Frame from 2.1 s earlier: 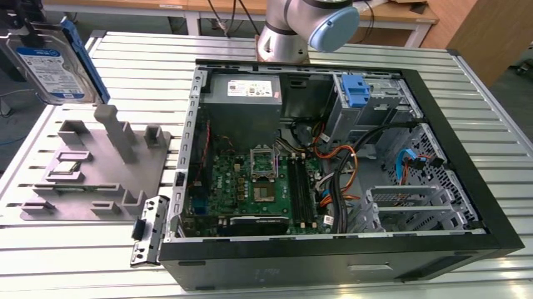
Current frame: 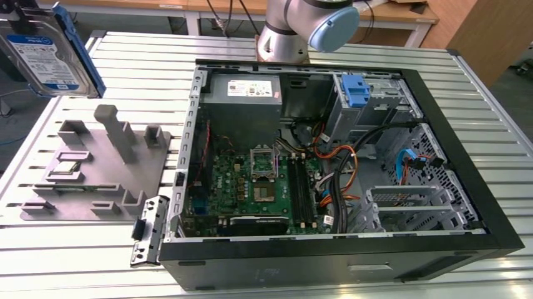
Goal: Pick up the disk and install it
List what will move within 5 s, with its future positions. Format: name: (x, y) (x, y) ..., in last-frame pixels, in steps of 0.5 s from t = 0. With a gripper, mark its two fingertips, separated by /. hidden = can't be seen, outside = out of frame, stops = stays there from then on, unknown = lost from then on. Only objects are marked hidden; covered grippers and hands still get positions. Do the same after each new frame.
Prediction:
hard disk in blue caddy: (47, 55) (46, 52) (44, 50) (42, 47) (40, 43) (37, 38) (35, 33) (32, 28) stops

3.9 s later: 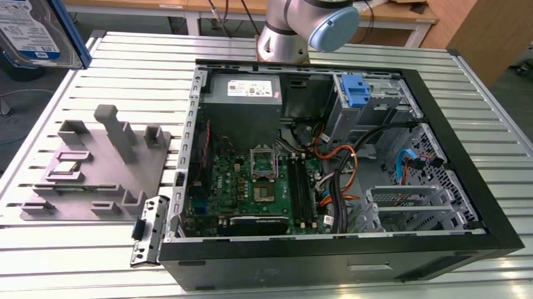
hard disk in blue caddy: (29, 24) (29, 24) (30, 24) (36, 24) (44, 24) (52, 24) (61, 24) (70, 24) (79, 25) (88, 25) (98, 25)

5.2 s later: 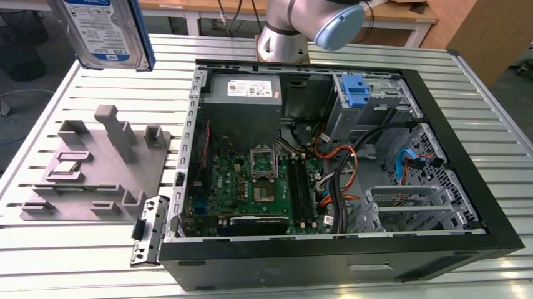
hard disk in blue caddy: (102, 25) (110, 25) (120, 26) (131, 26) (142, 26) (153, 27) (166, 27) (180, 28) (193, 28) (207, 29) (220, 30)

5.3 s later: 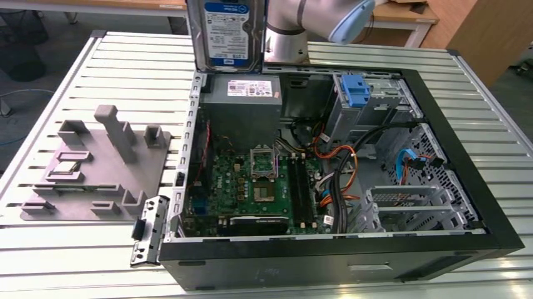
hard disk in blue caddy: (227, 30) (242, 31) (257, 31) (272, 32) (285, 32) (292, 33) (296, 34) (297, 36) (298, 38) (299, 41) (301, 45)
black two-finger gripper: outside outside (269, 3)/(268, 0) (278, 4)/(277, 0) (292, 5)/(291, 0) (300, 5)/(298, 0) (305, 7)/(304, 1) (307, 9)/(305, 3) (308, 11)/(306, 4) (310, 14)/(308, 7) (312, 20)/(311, 12)

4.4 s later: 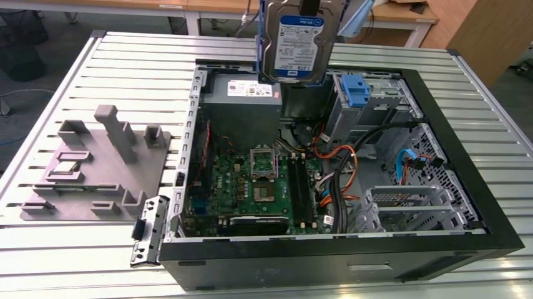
hard disk in blue caddy: (299, 40) (301, 44) (304, 49) (307, 54) (309, 59) (312, 66) (315, 73) (318, 81) (321, 88) (324, 97) (327, 105)
black two-finger gripper: (309, 13)/(307, 6) (312, 19)/(310, 11) (315, 25)/(312, 17) (318, 31)/(315, 22) (321, 38)/(318, 29) (324, 45)/(322, 36) (328, 53)/(325, 43) (331, 61)/(328, 51) (334, 69)/(331, 59) (338, 78)/(335, 67) (342, 87)/(339, 76)

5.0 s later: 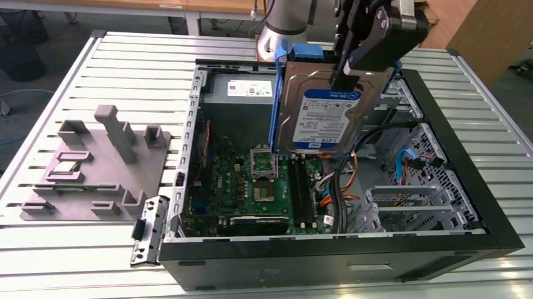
hard disk in blue caddy: (327, 105) (331, 114) (334, 121) (336, 125) (344, 126) (354, 126) (367, 127) (379, 128) (385, 133) (391, 137) (398, 139)
black two-finger gripper: (342, 87)/(339, 76) (346, 97)/(343, 84) (350, 105)/(347, 92) (352, 110)/(349, 97) (361, 111)/(357, 98) (372, 111)/(367, 98) (388, 112)/(382, 99) (401, 113)/(395, 100) (408, 119)/(402, 105) (415, 124)/(409, 111) (423, 126)/(416, 113)

